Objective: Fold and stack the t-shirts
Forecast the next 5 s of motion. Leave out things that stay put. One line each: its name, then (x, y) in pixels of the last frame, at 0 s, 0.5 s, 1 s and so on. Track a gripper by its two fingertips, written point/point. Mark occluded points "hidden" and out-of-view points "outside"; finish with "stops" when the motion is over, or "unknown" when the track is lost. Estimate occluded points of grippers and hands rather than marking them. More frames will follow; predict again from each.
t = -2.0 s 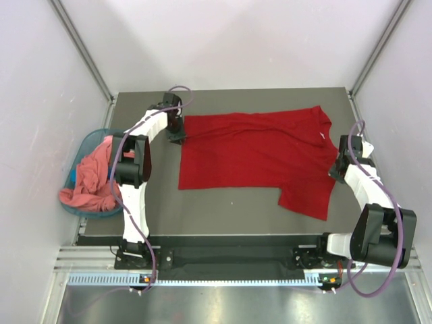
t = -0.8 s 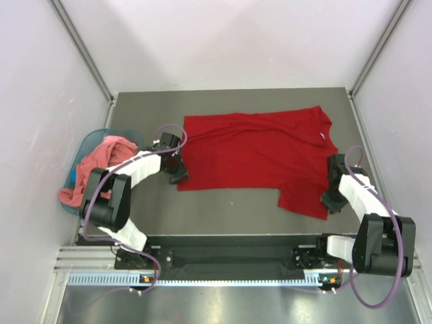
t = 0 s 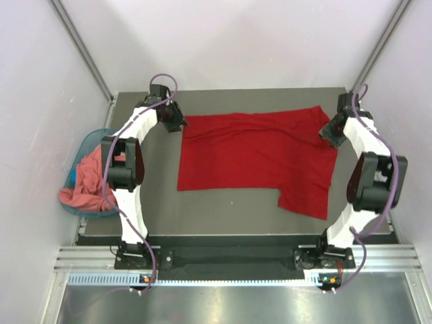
robot's left gripper: (182, 129)/(188, 125) (185, 128)/(191, 124) (187, 128)/(193, 124) (187, 129)/(193, 125) (187, 129)/(193, 125) (187, 132)/(193, 128) (188, 133)/(194, 130) (184, 131)/(189, 128) (185, 132)/(189, 130) (187, 129)/(187, 129) (185, 108)/(185, 108)
robot's right gripper: (323, 140)/(329, 145) (316, 136)/(319, 143) (314, 141)/(315, 142) (315, 146)/(318, 149) (294, 113)/(302, 115) (290, 120)/(297, 119) (292, 125)/(292, 125) (293, 124)/(293, 124) (293, 123)/(293, 123) (293, 121)/(293, 121) (296, 107)/(296, 107)

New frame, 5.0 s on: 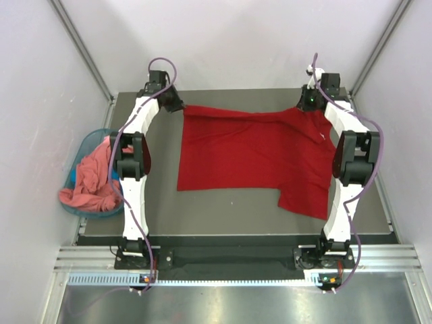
red t-shirt: (262, 156) (262, 145) (262, 143) (262, 150) (262, 155) stops
robot's left gripper: (185, 107)/(185, 107) (190, 85)/(190, 85) (191, 82)/(191, 82) (183, 108)/(183, 108) (184, 126)/(184, 126) (179, 136)/(183, 133) (186, 157)/(191, 155) (178, 174)/(182, 171) (172, 178)/(179, 174) (175, 181)/(175, 181) (173, 181)/(173, 181)
robot's right gripper: (297, 107)/(297, 107) (303, 81)/(303, 81) (303, 72)/(303, 72) (304, 96)/(304, 96) (303, 131)/(303, 131) (305, 139)/(312, 139) (317, 150)/(322, 153) (323, 167)/(327, 170) (323, 164)/(328, 167) (321, 164)/(325, 167) (280, 189)/(286, 190)

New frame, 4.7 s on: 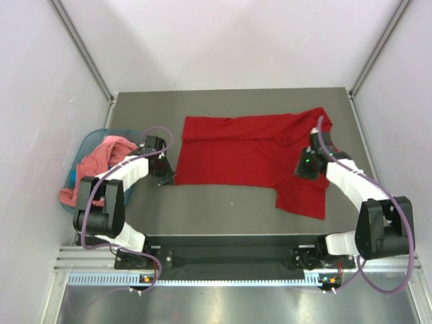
robot's left gripper: (174, 183)/(174, 183) (173, 180)/(173, 180) (167, 183)/(167, 183) (163, 166)/(168, 163) (186, 131)/(191, 129) (188, 130)/(192, 128) (187, 129)/(191, 127) (187, 128)/(191, 126) (187, 128)/(191, 126) (188, 128)/(192, 125) (184, 116)/(190, 113)
robot's right gripper: (297, 174)/(300, 175) (276, 196)/(283, 197) (283, 208)/(283, 208) (284, 183)/(293, 184) (301, 122)/(308, 126) (301, 121)/(307, 125) (311, 126)/(311, 126) (326, 145)/(326, 145) (315, 153)/(322, 157) (316, 124)/(322, 128) (315, 122)/(320, 126)

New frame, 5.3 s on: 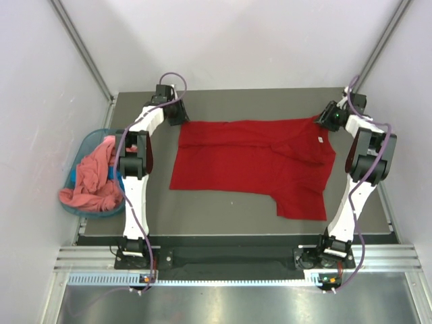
robot's left gripper: (182, 123)/(188, 121) (186, 122)/(186, 122) (184, 121)/(184, 121) (182, 121)/(187, 119) (187, 124)/(193, 122) (190, 140)/(195, 137) (194, 141)/(200, 138) (209, 143)/(216, 141) (207, 146)/(214, 143) (192, 136)/(198, 133) (194, 127)/(199, 124)
robot's right gripper: (315, 122)/(320, 125) (319, 121)/(319, 121) (326, 131)/(326, 131) (329, 129)/(334, 134) (293, 134)/(302, 135) (282, 149)/(292, 147) (282, 163)/(286, 163) (284, 147)/(288, 147) (283, 161)/(287, 161) (323, 132)/(331, 135) (324, 121)/(329, 125)

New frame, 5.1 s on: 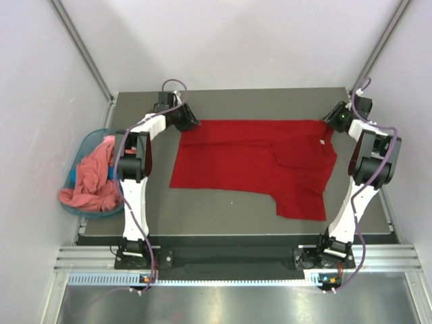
robot's left gripper: (194, 127)/(199, 124) (191, 123)/(195, 119) (189, 121)/(194, 117) (180, 132)/(186, 128) (182, 156)/(189, 153) (185, 165)/(191, 162) (187, 164)/(193, 162) (186, 164)/(192, 162) (177, 166)/(183, 163) (175, 184)/(183, 178) (171, 191)/(177, 182)
robot's right gripper: (323, 120)/(329, 124) (328, 125)/(328, 125) (327, 121)/(333, 127) (311, 140)/(322, 145) (299, 199)/(308, 208) (325, 205)/(328, 214) (324, 213)/(327, 221) (325, 214)/(327, 221) (330, 205)/(330, 205) (323, 197)/(323, 197) (320, 196)/(320, 196)

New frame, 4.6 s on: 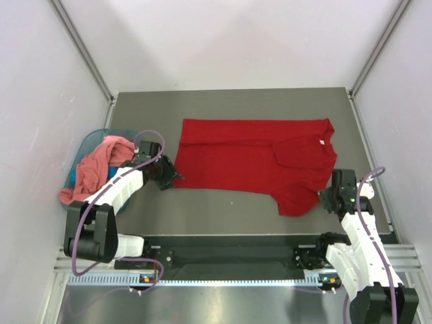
red t-shirt: (258, 161) (258, 161) (258, 161) (258, 161) (258, 161) (258, 161) (258, 161) (258, 161) (260, 157) (259, 148) (259, 146)
robot's left gripper: (174, 185)/(182, 178) (171, 191)/(176, 182) (175, 194)/(180, 187) (176, 193)/(180, 186) (173, 190)/(178, 181) (173, 189)/(178, 181) (175, 189)/(178, 185) (178, 184)/(178, 184) (181, 168)/(181, 168) (182, 147)/(182, 147) (183, 146)/(183, 146)
robot's right gripper: (322, 197)/(322, 197) (320, 196)/(320, 196) (322, 196)/(322, 196) (324, 195)/(324, 195) (325, 195)/(325, 195) (325, 196)/(325, 196) (326, 196)/(326, 196) (329, 196)/(329, 196) (335, 185)/(335, 185) (341, 156)/(341, 156) (334, 146)/(334, 146)

